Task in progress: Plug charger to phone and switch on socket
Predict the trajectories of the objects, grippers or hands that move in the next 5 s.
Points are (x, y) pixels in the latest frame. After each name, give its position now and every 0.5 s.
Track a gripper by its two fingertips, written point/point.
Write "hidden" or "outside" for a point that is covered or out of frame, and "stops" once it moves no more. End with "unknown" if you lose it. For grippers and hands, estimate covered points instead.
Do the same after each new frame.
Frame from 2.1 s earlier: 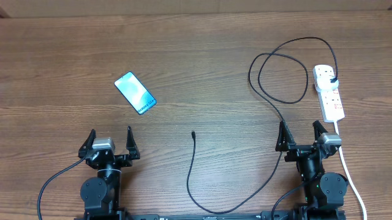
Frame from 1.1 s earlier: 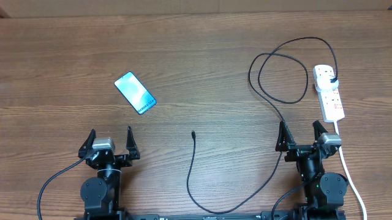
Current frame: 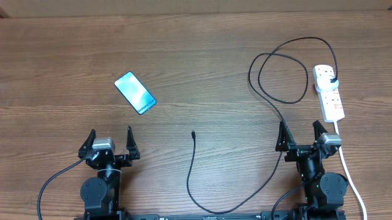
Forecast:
robot's left gripper: (96, 131)/(129, 128) (96, 131)/(129, 128) (97, 131)/(130, 128) (99, 132)/(133, 131) (94, 119)/(128, 116) (93, 82)/(126, 76) (113, 96)/(140, 83) (112, 83)/(139, 66) (122, 99)/(146, 84) (127, 97)/(148, 80) (129, 99)/(149, 81)

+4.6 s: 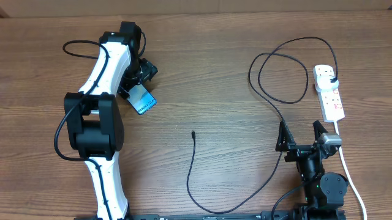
robot's left gripper: (129, 97)/(149, 79) (129, 99)/(149, 82) (122, 101)/(142, 83) (123, 98)/(143, 80) (125, 102)/(144, 83) (126, 106)/(145, 88) stops

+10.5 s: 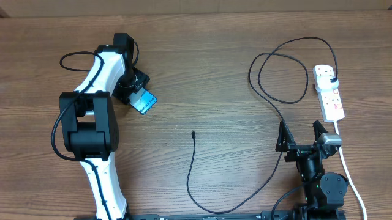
blue-screen smartphone: (135, 94) (141, 89) (146, 83) (166, 72) (181, 66) (185, 63) stops
robot's left gripper: (130, 102)/(142, 88) (132, 102)/(145, 88) (141, 90)/(153, 74) (163, 79)/(172, 60) (181, 72)/(184, 49) (184, 67)/(185, 44) stops

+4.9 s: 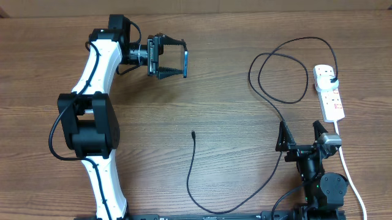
blue-screen smartphone: (186, 62) (186, 63) (186, 63) (186, 63) (182, 67) (178, 70) (175, 73) (173, 76) (174, 78) (174, 81) (175, 81)
robot's left gripper: (184, 68)/(185, 44) (184, 68)/(185, 44) (184, 68)/(185, 44) (184, 68)/(185, 44) (181, 72)/(184, 50) (177, 78)/(183, 58) (175, 80)/(182, 60) (171, 85)/(180, 66) (174, 89)/(184, 71) stops
robot's right gripper: (284, 122)/(315, 122) (284, 122)/(315, 122) (284, 122)/(315, 122) (284, 122)/(315, 122) (284, 122)/(316, 121) (285, 121)/(314, 121) (281, 106)/(309, 103) (244, 81)/(252, 77) (228, 87)/(234, 93) (220, 88)/(230, 96) (221, 88)/(232, 95)

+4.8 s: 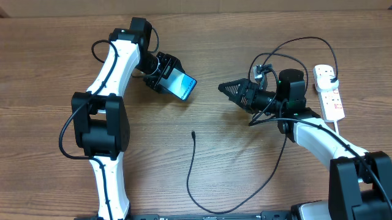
blue-screen smartphone: (175, 81) (175, 81) (186, 84) (197, 85) (203, 86) (209, 86) (215, 87) (219, 87) (220, 87) (221, 84) (223, 78)
robot's left gripper: (173, 91)/(183, 73) (173, 91)/(183, 73) (184, 93)/(194, 75) (194, 94)/(205, 76) (203, 95)/(214, 77) (211, 97)/(223, 79) (211, 95)/(223, 78) (217, 95)/(229, 77) (217, 95)/(229, 77) (213, 98)/(231, 74) (188, 72)/(210, 48)
robot's right gripper: (220, 88)/(231, 95) (221, 87)/(233, 95) (219, 88)/(232, 96) (211, 90)/(227, 97) (211, 91)/(224, 96) (215, 91)/(224, 95) (219, 91)/(227, 94) (222, 92)/(226, 94) (224, 92)/(225, 93) (225, 92)/(225, 92) (223, 76)/(223, 76)

